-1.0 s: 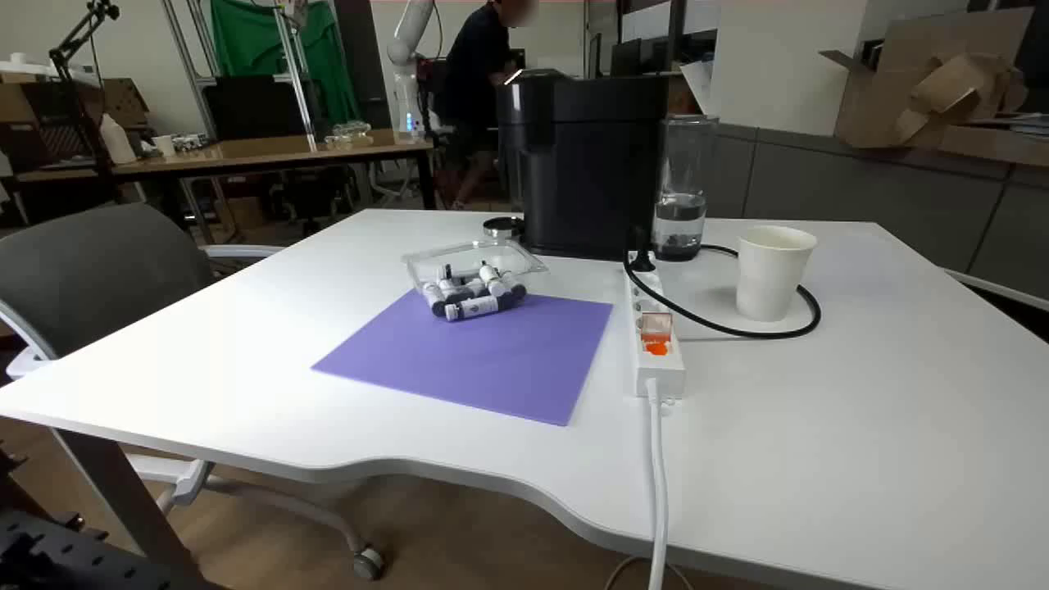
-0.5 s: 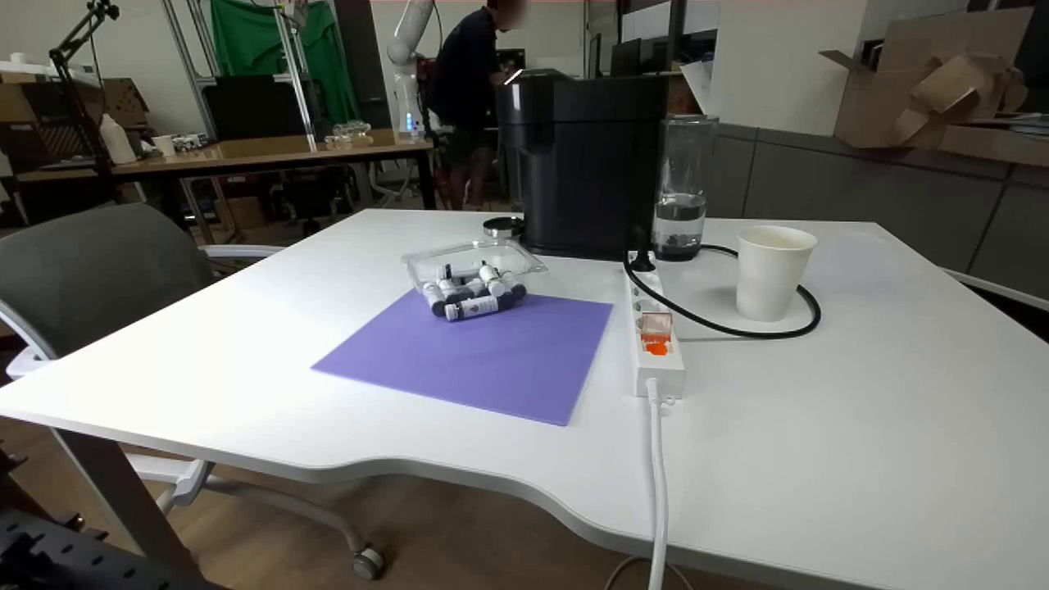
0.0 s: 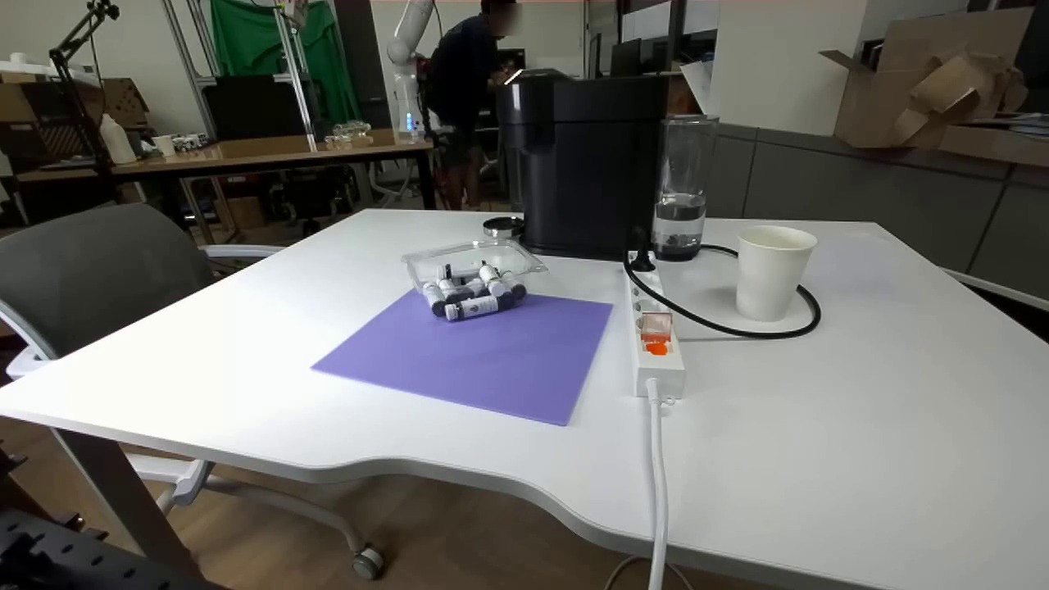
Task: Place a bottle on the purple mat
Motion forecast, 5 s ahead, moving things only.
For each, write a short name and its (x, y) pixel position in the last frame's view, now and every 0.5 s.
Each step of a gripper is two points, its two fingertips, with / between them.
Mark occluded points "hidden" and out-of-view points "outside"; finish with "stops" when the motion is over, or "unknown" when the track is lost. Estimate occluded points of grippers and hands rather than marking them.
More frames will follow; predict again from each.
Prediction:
small white bottle with dark label: (493, 282) (493, 282) (493, 282) (493, 282) (493, 282) (493, 282) (493, 282) (495, 269) (496, 256) (495, 256) (493, 264)
gripper: outside (498, 34)/(418, 49) (530, 140)/(462, 151) (511, 201)/(446, 208) (516, 207)/(451, 218) (516, 243)/(456, 258) (510, 270)/(464, 283) (501, 282)/(484, 287) (506, 267)/(489, 272) (509, 245)/(490, 250) (507, 259)/(487, 263)

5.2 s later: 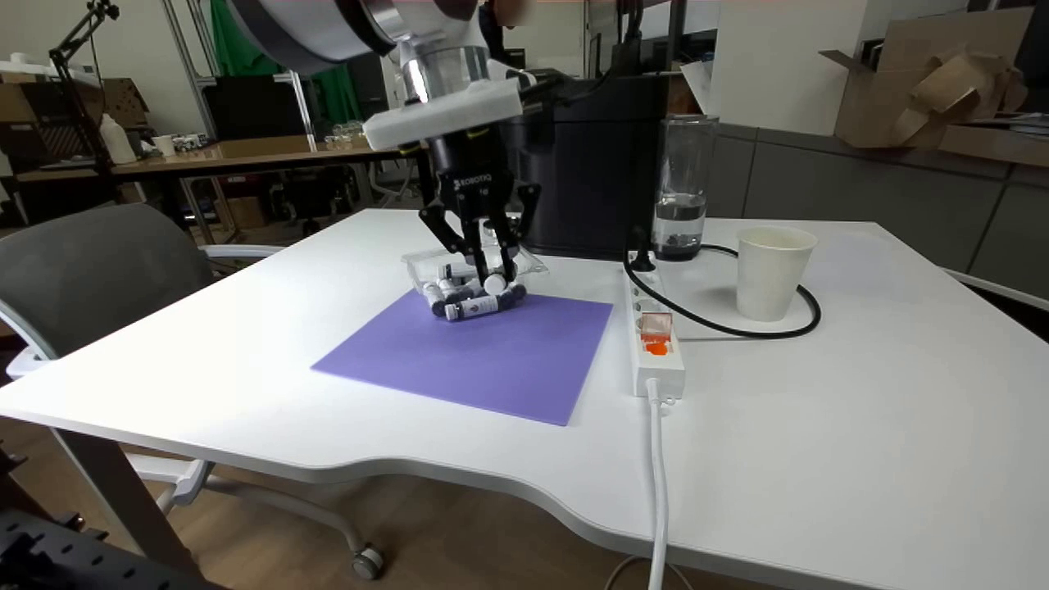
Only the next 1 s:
small white bottle with dark label: (492, 267) (499, 302) (506, 336)
gripper: (511, 279)/(490, 283) (517, 324)/(496, 326) (517, 345)/(493, 346)

